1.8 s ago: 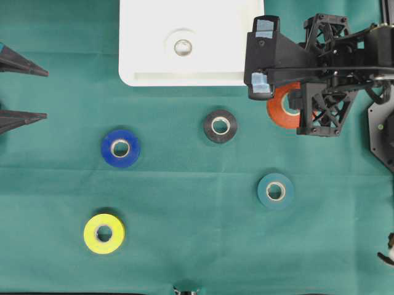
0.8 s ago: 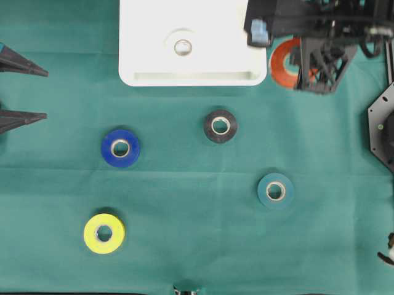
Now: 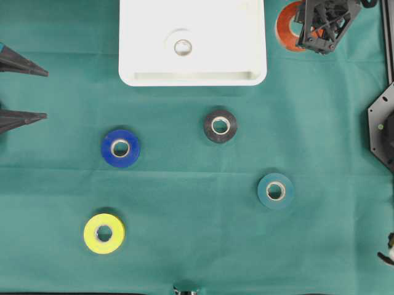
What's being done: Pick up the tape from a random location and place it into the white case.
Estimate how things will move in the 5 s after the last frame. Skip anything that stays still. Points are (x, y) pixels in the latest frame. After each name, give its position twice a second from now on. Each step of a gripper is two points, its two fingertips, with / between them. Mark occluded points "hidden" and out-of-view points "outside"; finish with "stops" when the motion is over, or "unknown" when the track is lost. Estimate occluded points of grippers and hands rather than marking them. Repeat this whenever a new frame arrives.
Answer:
red tape roll: (299, 26) (290, 25) (255, 9) (235, 0) (232, 3) (227, 11) (222, 18) (223, 23) (224, 25) stops
robot's right gripper: (297, 16)/outside (285, 14)/outside outside outside outside outside (217, 9)/outside (220, 18)/(225, 5) (220, 18)/(225, 5) (216, 29)/outside (219, 23)/outside

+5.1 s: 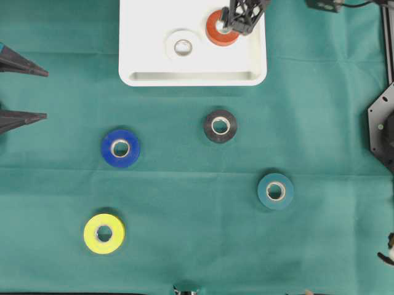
robot's left gripper: (51, 71)/(47, 121) (51, 71)/(47, 121) (50, 71)/(47, 121) (51, 71)/(47, 121) (50, 71)/(47, 121) (50, 71)/(46, 121) (50, 71)/(47, 121) (50, 71)/(47, 121) (51, 71)/(47, 121) (51, 78)/(45, 128) (50, 101)/(36, 152)
robot's right gripper: (221, 18)/outside outside outside (206, 67)/(216, 21) (199, 104)/(206, 58) (230, 102)/(239, 54) (288, 101)/(296, 51) (304, 123)/(305, 78) stops

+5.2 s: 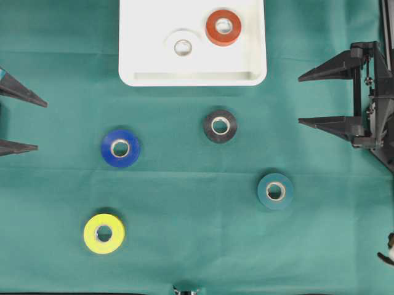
robot's left gripper: (50, 101)/(36, 152) (71, 100)/(59, 152) (105, 101)/(95, 153) (114, 96)/(106, 147) (117, 100)/(111, 147) (112, 100)/(107, 147) (113, 100)/(107, 147) (116, 102)/(110, 148) (120, 110)/(115, 153) (124, 116)/(119, 156) (124, 118)/(120, 156)

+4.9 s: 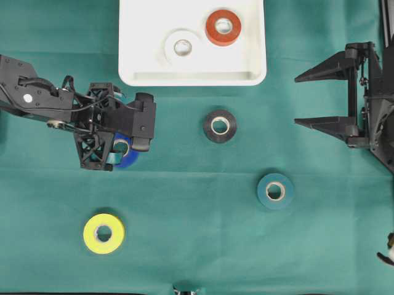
blue tape roll: (121, 148) (121, 148) (120, 150) (119, 152) (113, 152) (108, 151) (100, 149) (99, 148) (105, 117) (98, 56) (97, 44)
robot's left gripper: (124, 119)/(120, 157) (123, 117)/(119, 155) (122, 132)/(120, 150) (120, 137)/(119, 146) (115, 134)/(114, 144) (111, 129)/(109, 141) (101, 125)/(99, 137) (101, 124)/(99, 136) (107, 93)/(106, 105) (95, 35)/(98, 45) (95, 26)/(99, 37)

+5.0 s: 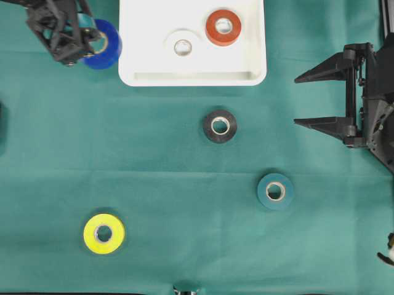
blue tape roll: (97, 44) (142, 29) (145, 24) (145, 37) (146, 42) (148, 47) stops
robot's left gripper: (95, 26)/(99, 37) (140, 7)/(143, 18) (143, 5)/(146, 15) (141, 21)/(145, 30) (144, 29)/(147, 37) (145, 32)/(148, 40) (141, 18)/(154, 53) (138, 12)/(151, 48) outside/(139, 30) outside/(133, 27) (139, 55)/(140, 101)

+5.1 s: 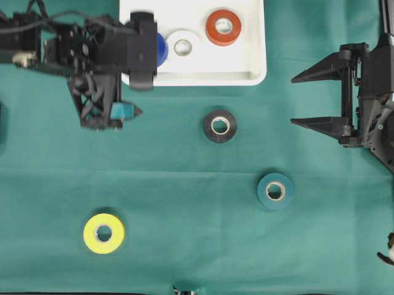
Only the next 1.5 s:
robot's left gripper: (141, 68)/(140, 115) (139, 77)/(136, 125) (114, 65)/(111, 117) (89, 66)/(86, 118)

